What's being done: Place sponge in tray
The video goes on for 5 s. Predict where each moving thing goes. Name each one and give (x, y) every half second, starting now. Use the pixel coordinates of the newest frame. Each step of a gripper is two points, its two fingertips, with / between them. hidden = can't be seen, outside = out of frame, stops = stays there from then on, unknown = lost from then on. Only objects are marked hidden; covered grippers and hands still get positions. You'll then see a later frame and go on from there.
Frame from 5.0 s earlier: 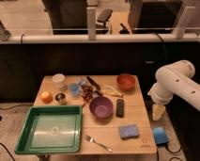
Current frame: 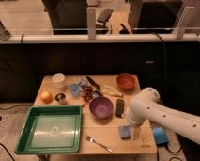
blue sponge: (129, 132) (129, 129) (129, 127) (129, 124) (129, 122) (129, 119) (130, 117) (130, 114) (130, 112) (130, 109) (130, 106)
robot's right gripper: (131, 136)/(121, 114) (131, 137)/(121, 116) (130, 138)/(120, 116) (129, 138)/(120, 117) (129, 137)/(120, 117) (128, 137)/(120, 117) (126, 133)/(121, 119) (125, 123)/(123, 119) (124, 115)/(124, 114) (125, 109)/(125, 108) (126, 102)/(125, 100)

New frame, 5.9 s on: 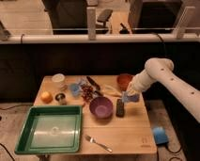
blue sponge: (131, 97) (126, 97) (121, 98) (116, 98) (112, 99) (107, 99) (102, 100) (97, 100) (93, 100) stops
robot's right gripper: (127, 93)/(126, 91) (118, 93)/(117, 92) (102, 95)/(101, 94) (90, 101)/(89, 100) (82, 106)/(81, 106) (86, 103)/(85, 102) (85, 102)/(84, 101) (86, 99)/(85, 98) (87, 97)/(86, 96) (90, 97)/(89, 96) (91, 96)/(90, 95)

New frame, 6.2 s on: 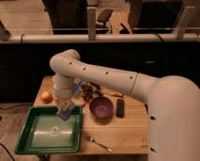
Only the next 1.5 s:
blue sponge: (66, 112) (60, 117) (56, 121) (55, 122)
robot's right gripper: (61, 110)/(59, 110) (54, 116)/(52, 116) (51, 120)/(49, 120) (50, 121)/(48, 121)

